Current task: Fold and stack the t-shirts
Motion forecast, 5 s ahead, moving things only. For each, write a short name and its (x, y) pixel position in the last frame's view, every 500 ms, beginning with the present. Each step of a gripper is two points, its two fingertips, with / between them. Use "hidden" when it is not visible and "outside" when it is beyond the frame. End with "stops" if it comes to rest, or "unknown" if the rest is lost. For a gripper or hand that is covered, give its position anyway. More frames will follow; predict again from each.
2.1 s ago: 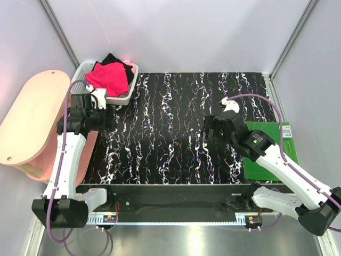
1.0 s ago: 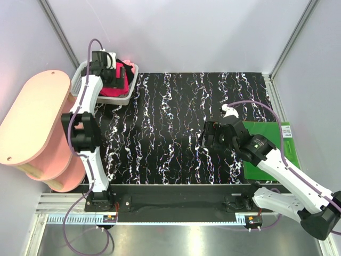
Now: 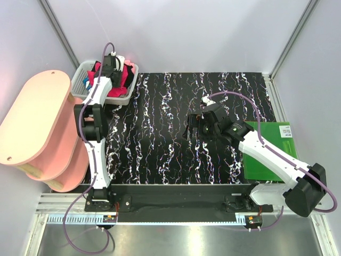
red t-shirt: (110, 80) (114, 53) (161, 92) (189, 148) (184, 156) (176, 153) (174, 152) (174, 152) (176, 144) (179, 133) (195, 140)
robot's left gripper: (114, 85)/(115, 85) (107, 55)/(109, 56) (150, 99)/(151, 100) (183, 140)/(183, 142) (173, 162)/(175, 168) (161, 109)/(169, 118) (151, 136)/(159, 146) (160, 136)/(168, 144) (167, 138)/(174, 145) (176, 122)/(176, 122) (207, 133)/(209, 139)
robot's right gripper: (183, 136)/(200, 136) (187, 136)/(202, 136) (206, 131)/(221, 131) (222, 130)/(235, 131) (216, 131)/(229, 132) (206, 138)/(221, 138) (185, 145)/(199, 145) (186, 143)/(199, 142) (187, 145)/(199, 144) (188, 145)/(199, 144) (195, 156)/(205, 156)

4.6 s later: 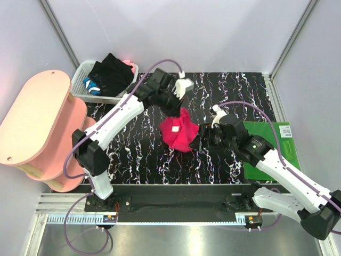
red t-shirt: (180, 132) (197, 141) (204, 145) (204, 145) (204, 145) (204, 145) (204, 145) (192, 143) (160, 143) (162, 175) (170, 172)
robot's left gripper: (180, 117)/(180, 117) (205, 132)/(209, 141) (177, 109)/(184, 114) (131, 103)/(142, 109) (136, 111)/(147, 119) (135, 110)/(147, 119) (133, 116)/(145, 125) (127, 115)/(140, 125) (123, 122)/(138, 132) (123, 123)/(138, 133) (145, 143)/(155, 156)
robot's right gripper: (189, 145)/(199, 144) (196, 159)/(206, 158) (189, 156)/(200, 154) (189, 161)/(203, 157) (193, 163)/(204, 160) (193, 166)/(202, 163) (194, 162)/(198, 160) (195, 161)/(195, 161) (162, 127)/(162, 127) (196, 134)/(196, 134) (223, 139)/(223, 139)

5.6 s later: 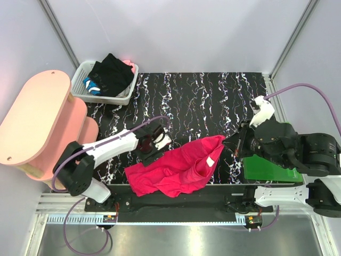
red t-shirt: (179, 170) (180, 160) (182, 150) (178, 145) (165, 144) (177, 149) (184, 148) (187, 143) (184, 139) stops
robot's left gripper: (138, 152)/(146, 165) (142, 164)/(144, 166) (142, 135)/(142, 135) (125, 115)/(125, 115) (99, 111)/(100, 111) (118, 144)/(118, 144) (129, 127)/(129, 127) (135, 125)/(135, 125) (121, 111)/(128, 123) (117, 117)/(123, 126) (121, 120)/(124, 124)
robot's right gripper: (223, 140)/(223, 140) (228, 137)/(228, 137) (236, 129)/(236, 129) (234, 126)/(234, 126) (232, 128)/(232, 128) (231, 128)/(231, 128) (236, 105)/(236, 105) (236, 110)/(236, 110) (232, 110)/(234, 111) (231, 110)/(231, 110) (223, 110)/(223, 110)

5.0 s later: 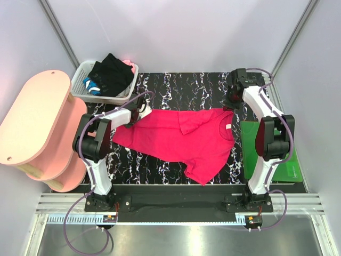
red t-shirt: (183, 140) (183, 140) (183, 140) (183, 139) (182, 137) (181, 132) (164, 143) (133, 177) stops
robot's left gripper: (121, 120)/(124, 124) (122, 123)/(122, 123) (122, 123)/(122, 123) (121, 123)/(121, 123) (116, 115)/(116, 115) (86, 81)/(86, 81) (58, 122)/(58, 122) (97, 119)/(97, 119) (100, 119)/(100, 119) (98, 123)/(98, 123) (97, 123)/(97, 123)
robot's right gripper: (224, 110)/(224, 110) (200, 115)/(207, 116) (199, 115)/(205, 117) (203, 116)/(203, 116) (211, 99)/(211, 99) (234, 89)/(234, 89) (296, 108)/(296, 108) (218, 121)/(219, 121) (167, 182)/(176, 176) (160, 192)/(169, 187) (157, 192)/(165, 188)

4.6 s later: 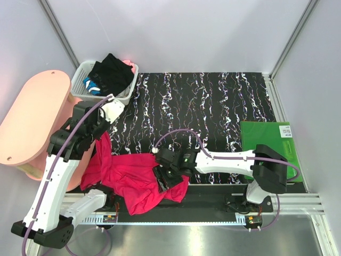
red t-shirt: (133, 177) (133, 177) (133, 177) (133, 177) (133, 177) (135, 153) (152, 145) (169, 155) (173, 139) (166, 159) (177, 156)
robot's left gripper: (98, 123)/(98, 123) (97, 123)/(97, 123) (96, 123)/(96, 123) (95, 123)/(95, 123) (94, 124)/(94, 124) (85, 109)/(85, 109) (55, 107)/(55, 107) (80, 123)/(80, 123) (62, 95)/(62, 95) (41, 125)/(41, 125) (107, 108)/(107, 108)
robot's right gripper: (160, 192)/(169, 187) (157, 193)/(166, 189) (162, 194)/(170, 190) (161, 195)/(168, 191) (161, 193)/(162, 193) (166, 146)/(166, 146) (226, 142)/(226, 142) (244, 130)/(244, 130) (242, 115)/(242, 115) (260, 139)/(260, 139) (241, 124)/(241, 124)

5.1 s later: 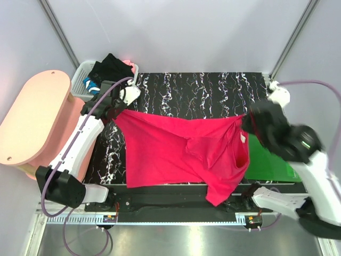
red t-shirt: (182, 153) (180, 145) (180, 145) (180, 145) (180, 145) (180, 145) (180, 146) (179, 149) (179, 147) (177, 135) (175, 128)
robot's left gripper: (112, 108)/(112, 108) (114, 104)/(114, 104) (121, 110)/(121, 110) (120, 107)/(120, 107) (123, 110)/(123, 110) (124, 110)/(124, 110) (124, 115)/(124, 115) (120, 116)/(120, 116) (119, 112)/(119, 112) (115, 88)/(115, 88) (118, 94)/(118, 94)
robot's right gripper: (243, 118)/(243, 118) (236, 106)/(236, 106) (226, 92)/(236, 96) (213, 112)/(224, 116) (201, 146)/(212, 149) (202, 150)/(209, 152) (205, 149)/(205, 149) (212, 128)/(212, 128) (229, 119)/(229, 119) (230, 67)/(230, 67) (230, 80)/(230, 80)

